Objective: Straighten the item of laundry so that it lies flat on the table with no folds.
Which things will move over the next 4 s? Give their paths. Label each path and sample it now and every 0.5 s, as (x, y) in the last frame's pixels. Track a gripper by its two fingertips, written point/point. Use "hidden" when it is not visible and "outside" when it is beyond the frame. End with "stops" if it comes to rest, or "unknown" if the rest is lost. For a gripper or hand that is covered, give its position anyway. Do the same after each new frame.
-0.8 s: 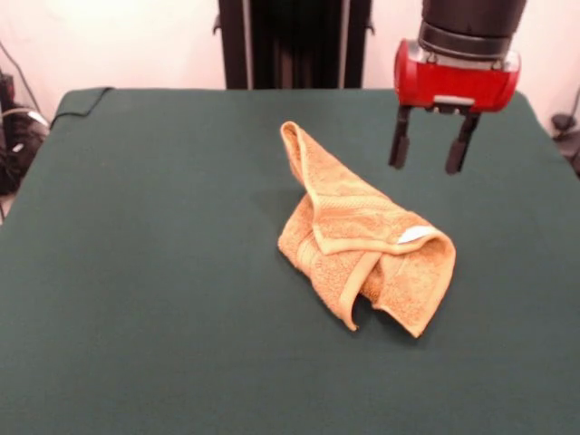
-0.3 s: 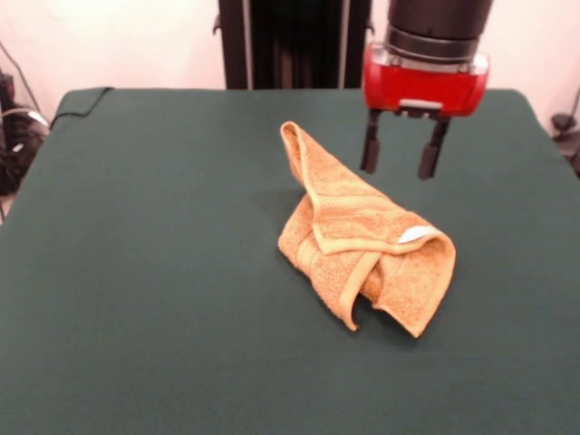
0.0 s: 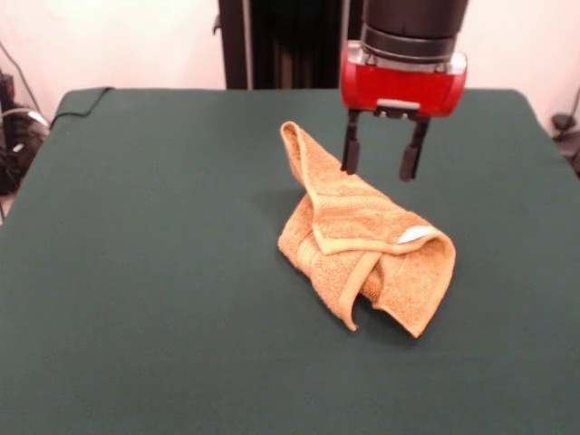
gripper: (405, 179)/(362, 174) (407, 175)/(363, 170) (408, 183)/(364, 178) (424, 198)/(379, 194) (428, 222)/(384, 219) (409, 227)/(370, 223) (388, 220)/(351, 217) (372, 214)/(338, 213) (378, 222)/(344, 221)

